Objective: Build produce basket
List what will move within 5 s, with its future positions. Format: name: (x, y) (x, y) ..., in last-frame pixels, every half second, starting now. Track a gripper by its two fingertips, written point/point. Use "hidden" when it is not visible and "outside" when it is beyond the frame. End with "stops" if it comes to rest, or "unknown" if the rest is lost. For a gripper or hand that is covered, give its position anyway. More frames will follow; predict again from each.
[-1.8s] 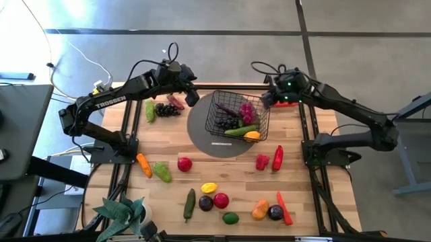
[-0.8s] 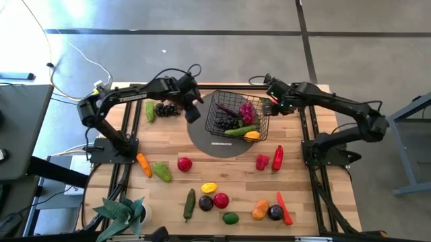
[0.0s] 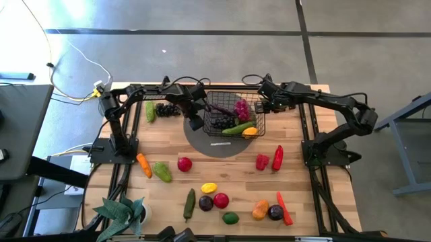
black wire basket: (234, 115) (234, 113) (230, 112) (228, 112) (221, 114) (218, 113) (218, 113) (221, 114) stops
slender purple eggplant: (223, 110) (222, 110) (216, 109) (215, 108) (209, 111) (207, 110) (207, 110) (209, 110) stops
red grape bunch: (242, 110) (240, 106) (233, 107) (232, 106) (226, 108) (224, 107) (225, 107) (229, 108) stops
black grape bunch: (224, 123) (223, 121) (216, 121) (215, 120) (209, 124) (207, 123) (207, 123) (210, 124) stops
light green cucumber: (238, 128) (238, 126) (232, 126) (230, 125) (226, 126) (223, 126) (223, 127) (226, 127) stops
yellow-orange mango: (250, 132) (250, 127) (244, 128) (242, 126) (238, 126) (236, 127) (235, 128) (238, 130) stops
robot's left gripper: (194, 119)/(197, 124) (196, 119)/(199, 124) (193, 110)/(196, 116) (191, 109)/(194, 115) (181, 115)/(184, 120) (177, 115)/(180, 121) (179, 110)/(182, 117) (180, 108)/(183, 114) (174, 106)/(177, 113) (171, 100)/(175, 107) (165, 99)/(168, 104)
robot's right gripper: (265, 110)/(271, 110) (261, 105)/(267, 104) (259, 106)/(265, 106) (256, 109)/(263, 109) (254, 111)/(260, 111) (251, 113)/(257, 112) (239, 106)/(244, 105) (237, 110)/(243, 110) (238, 110)/(244, 110) (234, 106)/(239, 105) (241, 94)/(246, 92)

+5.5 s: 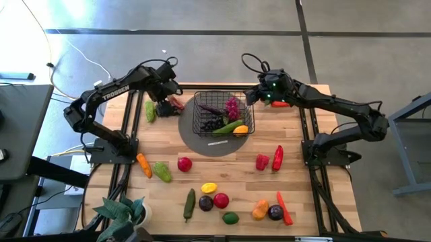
black grape bunch: (166, 110) (166, 110) (166, 110) (166, 110) (166, 112) (166, 112) (166, 109) (170, 104) (190, 104) (209, 104) (213, 114)
robot's left gripper: (164, 99)/(167, 108) (165, 103)/(166, 112) (166, 105)/(167, 113) (165, 106)/(167, 114) (165, 107)/(168, 114) (166, 110)/(166, 110) (166, 107)/(166, 107) (167, 98)/(167, 98) (193, 94)/(193, 94) (206, 100)/(206, 102) (210, 98)/(213, 105)
robot's right gripper: (243, 91)/(248, 89) (244, 90)/(248, 88) (244, 91)/(248, 89) (243, 92)/(248, 90) (243, 92)/(248, 90) (243, 92)/(248, 90) (243, 92)/(248, 90) (243, 92)/(248, 90) (242, 94)/(246, 92) (239, 113)/(244, 112) (249, 139)/(254, 138)

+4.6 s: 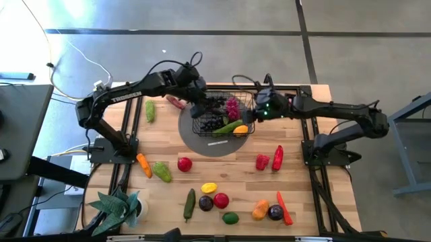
black grape bunch: (213, 104) (213, 116) stops
long red pepper: (277, 159) (277, 159) (277, 159) (277, 159) (277, 159) (277, 159) (277, 159) (277, 159) (277, 159) (275, 158) (272, 147)
robot's left gripper: (207, 100)/(208, 103) (211, 97)/(214, 104) (214, 104)/(216, 113) (216, 113)/(217, 122) (215, 122)/(215, 132) (214, 121)/(214, 131) (214, 121)/(214, 131) (214, 121)/(214, 131) (217, 120)/(217, 130) stops
robot's right gripper: (240, 119)/(245, 118) (252, 143)/(258, 142) (267, 151)/(274, 149) (272, 158)/(279, 156) (275, 158)/(285, 155) (275, 155)/(285, 155) (269, 158)/(278, 161) (275, 158)/(285, 161) (272, 162)/(282, 164) (276, 165)/(279, 166) (272, 156)/(275, 157)

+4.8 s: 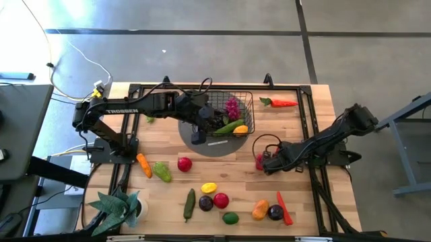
long red pepper: (275, 158) (269, 130) (253, 104) (237, 100) (230, 106) (223, 115) stops
robot's left gripper: (217, 119)/(216, 130) (213, 113)/(213, 123) (208, 113)/(208, 123) (200, 117)/(203, 126) (186, 123)/(193, 130) (175, 139)/(184, 146) (180, 154)/(189, 162) (179, 160)/(189, 167) (180, 161)/(189, 169) (183, 163)/(190, 169) (184, 163)/(190, 168)
robot's right gripper: (276, 162)/(279, 163) (267, 138)/(271, 139) (251, 109)/(255, 109) (236, 104)/(238, 102) (236, 114)/(239, 108) stops

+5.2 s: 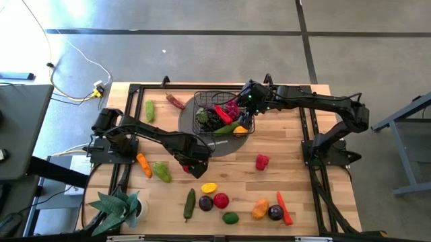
red pomegranate: (189, 166) hidden hidden hidden (211, 110) (206, 108) stops
robot's left gripper: (186, 162)/(192, 168) (195, 147)/(201, 152) (209, 115)/(214, 120) (209, 96)/(215, 104) (210, 89)/(216, 99) (202, 97)/(207, 108) (197, 105)/(203, 116) (192, 116)/(198, 126) (190, 117)/(196, 127) (186, 118)/(191, 129) (186, 118)/(191, 128)
robot's right gripper: (237, 116)/(241, 106) (239, 108)/(245, 100) (237, 117)/(243, 110) (236, 134)/(243, 127) (238, 158)/(244, 151) (237, 179)/(241, 169) (239, 191)/(242, 178) (236, 212)/(235, 197) (234, 221)/(233, 207) (232, 226)/(231, 212) (232, 225)/(232, 215)

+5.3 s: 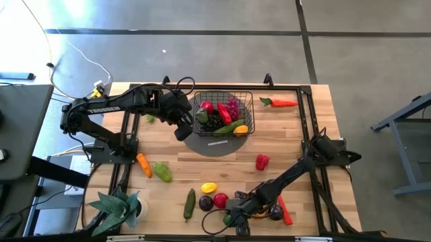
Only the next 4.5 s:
green avocado: (231, 219) (232, 209) (227, 165) (229, 126) (233, 117) hidden hidden hidden hidden hidden
robot's left gripper: (186, 118)/(191, 128) (186, 118)/(191, 128) (186, 117)/(191, 129) (189, 121)/(193, 133) (190, 131)/(192, 144) (181, 139)/(182, 152) (172, 148)/(167, 162) (169, 162)/(161, 174) (169, 169)/(159, 179) (169, 170)/(160, 179)
robot's right gripper: (233, 226)/(233, 219) (234, 214)/(234, 206) (226, 171)/(227, 164) (228, 127)/(232, 121) (232, 114)/(238, 107) stops

